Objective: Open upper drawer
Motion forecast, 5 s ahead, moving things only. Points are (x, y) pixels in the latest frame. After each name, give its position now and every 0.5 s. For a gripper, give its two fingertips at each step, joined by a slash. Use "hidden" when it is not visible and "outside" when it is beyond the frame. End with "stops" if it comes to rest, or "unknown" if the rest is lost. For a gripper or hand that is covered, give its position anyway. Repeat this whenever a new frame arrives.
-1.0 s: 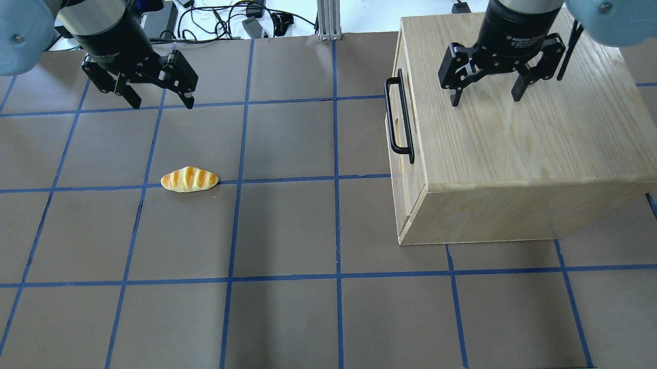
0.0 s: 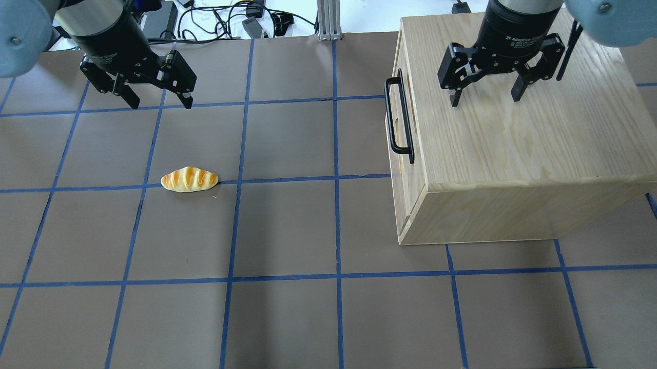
wooden upper drawer with black handle: (489, 121) (489, 121) (489, 121) (489, 121) (489, 121) (489, 121) (489, 121) (489, 121) (484, 121) (479, 121) (453, 122)
robot's left gripper: (139, 106)/(188, 105) (140, 110)/(189, 110) (172, 106)/(217, 95) (264, 108)/(302, 86) (327, 113)/(363, 87) (349, 117)/(387, 92) (355, 124)/(393, 101) (354, 127)/(393, 107) (346, 126)/(386, 111) (341, 124)/(381, 111) (322, 118)/(363, 107)

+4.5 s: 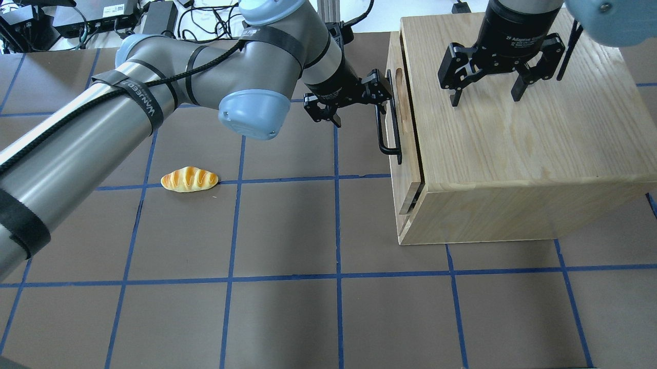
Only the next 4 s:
wooden upper drawer with black handle: (479, 121) (453, 122) (427, 122) (399, 124) (376, 125) (369, 125) stops
robot's left gripper: (341, 124)/(381, 111) (322, 118)/(363, 107) (298, 119)/(338, 109) (264, 115)/(303, 105) (243, 113)/(282, 103) (203, 108)/(248, 99) (144, 100)/(200, 98) (125, 94)/(179, 94) (127, 98)/(181, 96)

